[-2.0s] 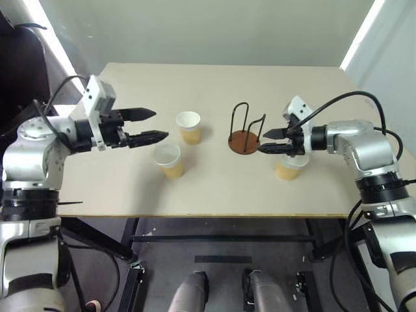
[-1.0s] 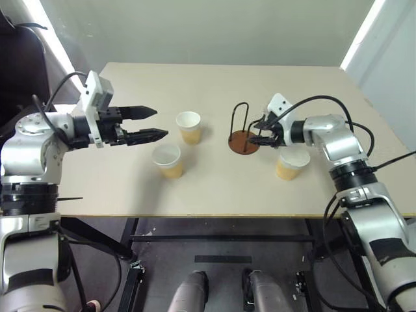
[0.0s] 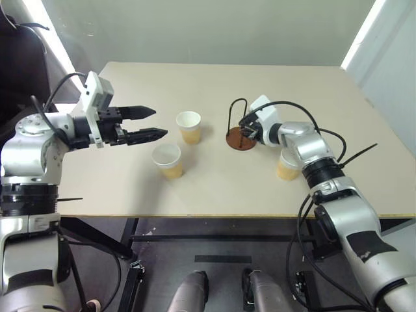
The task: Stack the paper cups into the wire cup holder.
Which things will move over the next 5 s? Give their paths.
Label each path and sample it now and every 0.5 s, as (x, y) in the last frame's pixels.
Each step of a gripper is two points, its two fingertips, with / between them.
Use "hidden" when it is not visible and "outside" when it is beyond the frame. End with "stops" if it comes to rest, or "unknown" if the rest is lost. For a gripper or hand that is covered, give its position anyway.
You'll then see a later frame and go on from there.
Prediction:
wire cup holder with wooden base: (242, 129) (242, 132) (232, 156) (219, 169) (222, 170) (225, 169) (225, 169) (226, 169) (229, 169) stops
yellow and white paper cup: (168, 161) (168, 161) (168, 161) (168, 161) (168, 161) (168, 161) (169, 160) (171, 160) (173, 159) (175, 160) (177, 164)
yellow and white paper cup: (292, 162) (292, 162) (292, 162) (292, 162) (292, 162) (292, 162) (294, 163) (296, 163) (299, 163) stops
left gripper: (157, 112)/(168, 131) (158, 112)/(169, 132) (161, 115)/(172, 135) (161, 116)/(171, 136) (160, 116)/(170, 136) (159, 116)/(169, 136) (147, 86)/(161, 109) (156, 87)/(169, 112) (172, 103)/(180, 126) (184, 115)/(187, 134) (188, 116)/(190, 128)
right gripper: (241, 127)/(240, 131) (246, 132)/(244, 135) (240, 155)/(238, 158) (227, 166)/(226, 171) (230, 161)/(230, 178) (250, 144)/(246, 161) (259, 127)/(254, 144) (261, 123)/(256, 141) (261, 122)/(256, 140) (261, 120)/(256, 139) (261, 118)/(255, 136)

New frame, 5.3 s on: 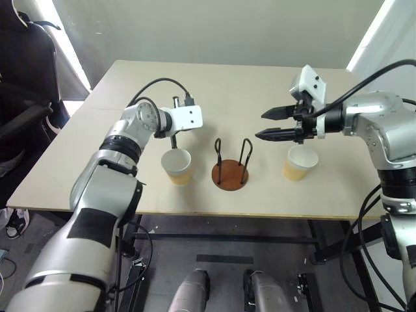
yellow and white paper cup: (192, 120) (196, 110) (216, 90) (231, 90) (233, 108) (234, 127) (237, 136) (235, 162) (233, 163) (231, 163) (229, 163)
left gripper: (190, 117)/(191, 125) (195, 111)/(197, 117) (213, 91)/(215, 97) (226, 90)/(229, 96) (228, 105)/(230, 111) (229, 122)/(231, 129) (232, 131)/(234, 138) (230, 143)/(223, 159) (226, 101)/(222, 129) (202, 114)/(200, 141) (180, 122)/(180, 147)
right gripper: (261, 116)/(255, 135) (272, 109)/(267, 129) (277, 119)/(274, 142) (275, 126)/(272, 148) (274, 127)/(271, 150) (275, 130)/(272, 153) (281, 132)/(278, 155) (283, 131)/(280, 154) (291, 142)/(289, 163) (298, 151)/(296, 170) (302, 156)/(299, 170)

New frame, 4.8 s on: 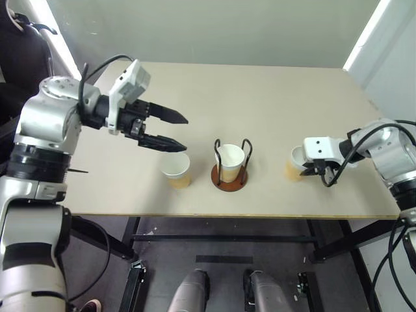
yellow and white paper cup: (302, 163) (296, 157) (265, 103) (235, 123) (233, 134) (231, 147) (229, 158) stops
left gripper: (188, 122)/(187, 148) (167, 122)/(169, 146) (171, 123)/(172, 146) (171, 122)/(172, 146) (170, 121)/(171, 146) (169, 121)/(171, 146) (168, 121)/(169, 148) (165, 124)/(161, 155) (165, 143)/(159, 174) (166, 158)/(158, 186) (165, 162)/(163, 177)
right gripper: (302, 156)/(300, 174) (302, 156)/(298, 164) (276, 104)/(266, 119) (245, 123)/(239, 137) (240, 133)/(237, 146) (233, 144)/(236, 157) (231, 147)/(237, 160) (245, 113)/(247, 131) (265, 108)/(268, 128) (273, 111)/(276, 129) (275, 121)/(278, 139)

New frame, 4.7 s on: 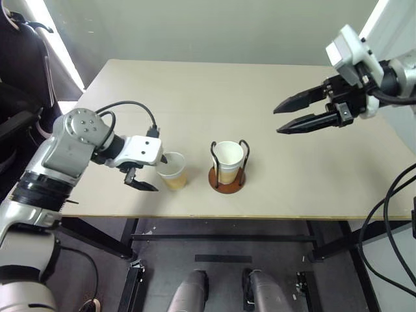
yellow and white paper cup: (172, 171) (170, 159) (192, 123) (213, 95) (224, 107) (223, 124) (225, 132) (227, 136) (231, 141) (230, 145) (228, 149)
left gripper: (167, 162)/(159, 190) (164, 161)/(166, 168) (184, 125)/(189, 133) (204, 96)/(210, 106) (211, 104)/(217, 117) (210, 120)/(215, 132) (214, 127)/(218, 139) (216, 131)/(219, 143) (226, 138)/(223, 148) (197, 126)/(201, 138) (159, 110)/(174, 123)
right gripper: (273, 112)/(276, 131) (277, 127)/(280, 145) (275, 128)/(277, 146) (272, 129)/(274, 147) (269, 125)/(271, 143) (270, 123)/(272, 141) (275, 130)/(278, 147) (278, 125)/(278, 138) (279, 123)/(278, 136) (277, 118)/(274, 130) (274, 112)/(269, 123)

